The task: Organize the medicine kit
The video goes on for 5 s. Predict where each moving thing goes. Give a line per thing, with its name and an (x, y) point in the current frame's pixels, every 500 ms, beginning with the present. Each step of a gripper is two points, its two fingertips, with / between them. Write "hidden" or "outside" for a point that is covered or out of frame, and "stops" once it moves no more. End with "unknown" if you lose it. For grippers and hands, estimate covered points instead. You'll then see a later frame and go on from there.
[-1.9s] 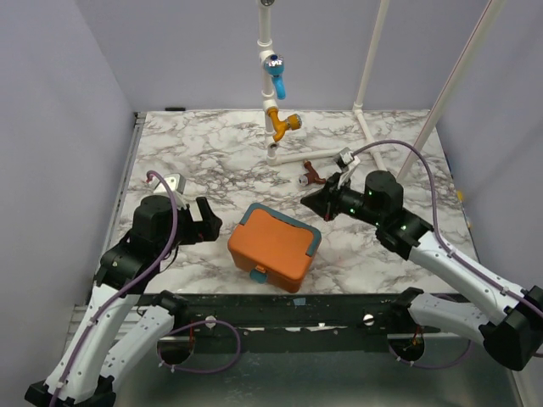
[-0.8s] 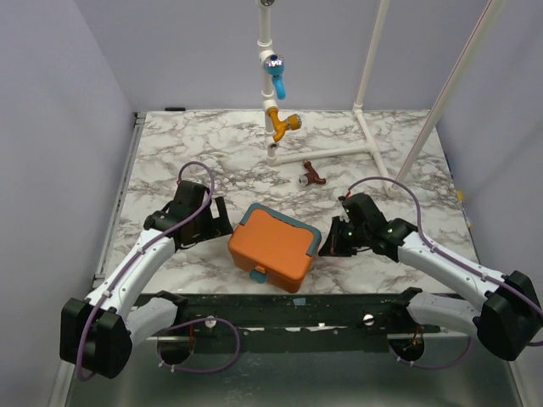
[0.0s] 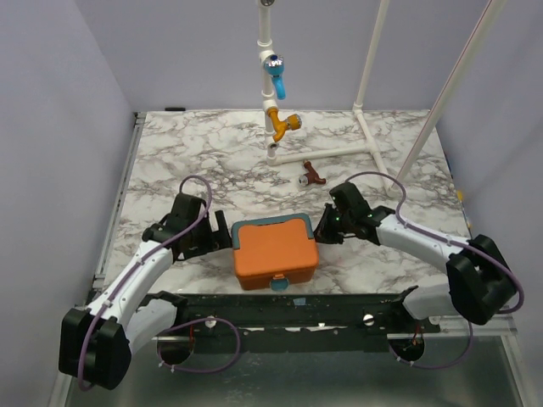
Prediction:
orange medicine box with teal handle and latch: (275, 252) (278, 244) (282, 236) (283, 234) (283, 234) (279, 232) (271, 227) (266, 225) stops
robot's left gripper: (208, 251)/(234, 244) (211, 268)/(236, 258) (218, 255)/(242, 246) (214, 231)/(239, 223) (219, 222)/(245, 214) (230, 216)/(254, 209) (232, 227)/(254, 221) (227, 229)/(249, 224) (220, 217)/(245, 214) (236, 213)/(257, 211) (247, 221)/(266, 219)
robot's right gripper: (308, 239)/(308, 239) (282, 197)/(282, 197) (307, 174)/(308, 175) (328, 195)/(329, 195) (332, 233)/(332, 233) (319, 231)/(319, 231) (307, 212)/(307, 212) (300, 197)/(301, 197) (310, 212)/(317, 215) (309, 221)/(315, 225) (301, 224)/(306, 228)

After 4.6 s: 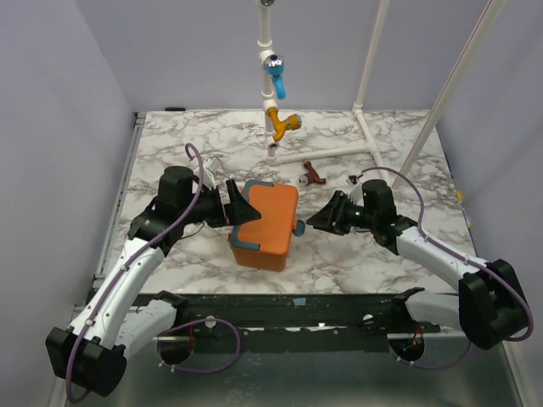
robot's left gripper: (240, 216)/(260, 214) (247, 222)/(266, 219) (248, 222)/(267, 220) (248, 223)/(267, 220) (247, 222)/(267, 220) (249, 221)/(268, 219) (255, 218)/(274, 216) (258, 216)/(278, 216) stops
robot's right gripper: (308, 221)/(313, 225) (301, 225)/(306, 229) (299, 226)/(303, 230) (300, 225)/(301, 227) (306, 221)/(307, 222) (306, 211)/(307, 211) (307, 210)/(308, 210) (302, 206)/(304, 206) (297, 208)/(301, 208) (292, 207)/(298, 207) (294, 205)/(299, 206)

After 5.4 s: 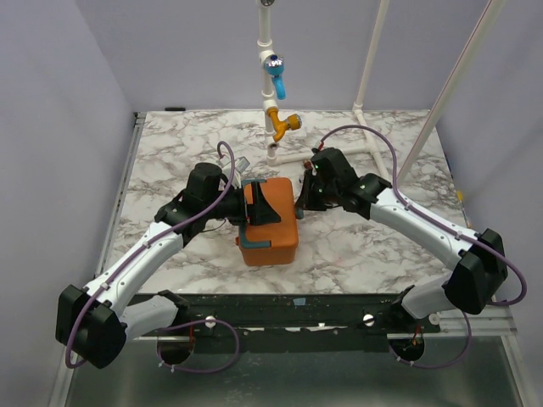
robot's left gripper: (259, 217)/(279, 217) (259, 217)/(279, 217) (258, 217)/(278, 217) (258, 217)/(278, 217) (256, 217)/(277, 217) (256, 217)/(277, 218) (256, 217)/(277, 218) (256, 217)/(277, 218) (256, 217)/(277, 218) (257, 216)/(278, 217) (245, 216)/(269, 216)
robot's right gripper: (297, 205)/(299, 205) (297, 208)/(299, 208) (296, 209)/(297, 209) (305, 199)/(307, 199) (304, 206)/(304, 206) (299, 208)/(299, 208) (302, 208)/(302, 208) (300, 210)/(300, 210) (298, 214)/(298, 214) (297, 214)/(297, 214) (305, 207)/(317, 208)

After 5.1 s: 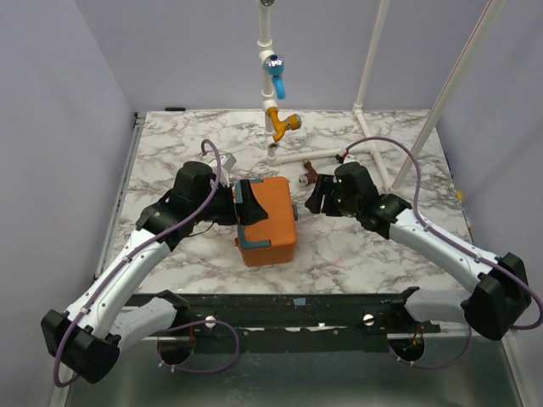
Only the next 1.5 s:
robot's left gripper: (242, 213)/(266, 214) (214, 205)/(243, 207) (200, 216)/(229, 216) (193, 218)/(222, 217)
robot's right gripper: (307, 203)/(323, 204) (325, 198)/(353, 199) (340, 205)/(368, 211) (346, 209)/(373, 216)

